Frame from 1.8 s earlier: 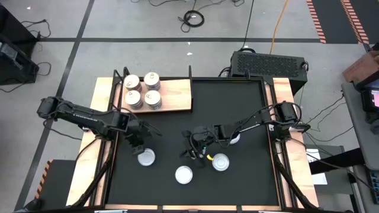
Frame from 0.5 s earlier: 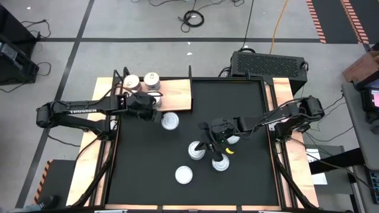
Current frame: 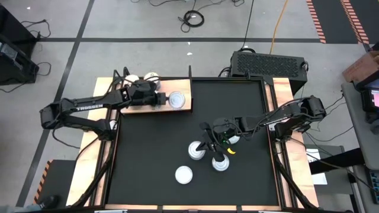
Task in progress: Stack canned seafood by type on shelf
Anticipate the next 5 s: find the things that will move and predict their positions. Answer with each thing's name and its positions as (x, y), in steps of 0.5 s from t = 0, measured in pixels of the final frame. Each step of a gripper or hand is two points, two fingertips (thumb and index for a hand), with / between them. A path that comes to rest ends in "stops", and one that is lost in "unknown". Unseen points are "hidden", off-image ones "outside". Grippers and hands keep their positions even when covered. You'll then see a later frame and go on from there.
short silver can with gray lid: (176, 100) (179, 89) (180, 82) (179, 79) (178, 78) (178, 80) (177, 83) (176, 85) stops
left gripper: (173, 94)/(173, 106) (175, 83)/(176, 95) (177, 77)/(176, 88) (177, 74)/(174, 85) (178, 73)/(173, 83) (179, 74)/(172, 84) (179, 77)/(170, 85) (179, 79)/(169, 87) (179, 81)/(168, 89) (180, 83)/(168, 90) (182, 85)/(168, 90)
right gripper: (195, 149)/(203, 152) (195, 149)/(203, 152) (195, 147)/(203, 150) (196, 143)/(203, 146) (196, 140)/(203, 143) stops
passerby's hand: outside outside outside outside outside outside outside (31, 143)/(33, 147) (52, 100)/(55, 104) (69, 48)/(72, 52) (87, 23)/(90, 27)

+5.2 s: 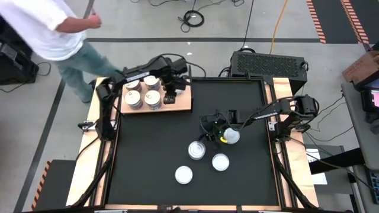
short silver can with gray lid: (176, 88) (175, 88) (175, 88) hidden hidden hidden hidden hidden hidden (177, 104) (177, 103)
left gripper: (182, 86)/(169, 89) (176, 86)/(166, 94) (175, 84)/(169, 97) (176, 83)/(172, 97) (176, 83)/(172, 96) (177, 82)/(173, 96) (177, 82)/(173, 96) (177, 84)/(173, 98) (178, 92)/(174, 106) (179, 98)/(175, 111) (179, 96)/(175, 110)
passerby's hand: (97, 16)/(101, 20) (134, 12)/(137, 15) outside outside outside outside outside outside outside outside outside

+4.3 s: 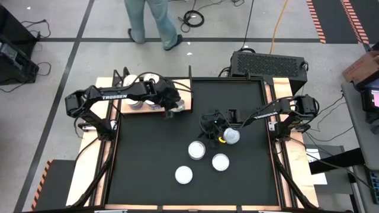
short silver can with gray lid: (177, 105) (177, 103) (177, 102) (176, 99) hidden hidden hidden (175, 85) stops
left gripper: (179, 98)/(175, 111) (179, 97)/(175, 110) (179, 96)/(175, 110) (178, 92)/(174, 106) (176, 82)/(174, 97) (175, 79)/(174, 94) (174, 81)/(171, 97) (171, 104)/(166, 120) (174, 141)/(165, 156) (187, 151)/(178, 165) (194, 151)/(185, 162)
right gripper: (197, 137)/(204, 141) (197, 138)/(204, 142) (197, 139)/(204, 143) (197, 140)/(204, 143) (197, 140)/(204, 143) (197, 140)/(204, 143) (197, 140)/(204, 143) (199, 144)/(206, 146) (204, 154)/(210, 157) (209, 165)/(215, 168) (210, 165)/(216, 168)

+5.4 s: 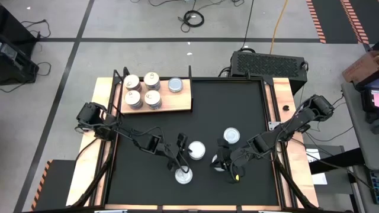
short silver can: (197, 150) (195, 148) (193, 145) (191, 137) (184, 122) (180, 107) (177, 92) (175, 80) stops
left gripper: (193, 151)/(186, 161) (193, 146)/(188, 157) (192, 142)/(189, 154) (188, 131)/(189, 144) (180, 116)/(183, 130) (177, 101)/(180, 115) (175, 86)/(178, 99) (174, 74)/(176, 87) (174, 75)/(176, 88) stops
right gripper: (210, 165)/(216, 168) (209, 165)/(215, 167) (209, 164)/(214, 167) (208, 164)/(214, 167) (208, 164)/(214, 167) (207, 158)/(213, 161) (206, 152)/(212, 155) (204, 146)/(210, 149) stops

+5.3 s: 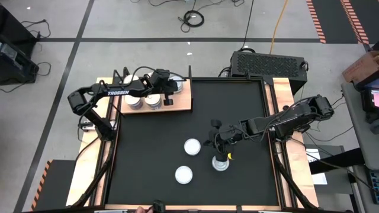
left gripper: (174, 75)/(176, 91) (173, 79)/(174, 95) (178, 118)/(172, 133) (186, 142)/(178, 156) (190, 147)/(182, 159) (194, 150)/(185, 159) (191, 146)/(190, 156) (190, 142)/(192, 153) (190, 139)/(191, 151) (189, 138)/(190, 150) (187, 136)/(189, 148)

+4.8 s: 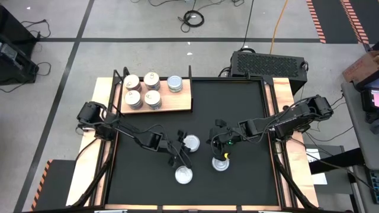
short silver can: (191, 143) (189, 138) (185, 130) (178, 113) (175, 102) stops
left gripper: (188, 138)/(190, 150) (186, 133)/(188, 146) (182, 124)/(185, 137) (175, 107)/(179, 120) (171, 96)/(175, 109) (169, 94)/(175, 106) (169, 94)/(175, 106) (169, 95)/(175, 107) (170, 112)/(172, 124) (172, 141)/(168, 153) (173, 170)/(164, 182)
right gripper: (206, 141)/(212, 146) (206, 141)/(212, 146) (206, 141)/(212, 146) (206, 141)/(212, 146) (206, 141)/(212, 146) (206, 141)/(212, 146) (206, 141)/(212, 146) (206, 141)/(212, 146) (205, 146)/(211, 150) (202, 154)/(209, 157) (200, 161)/(206, 164)

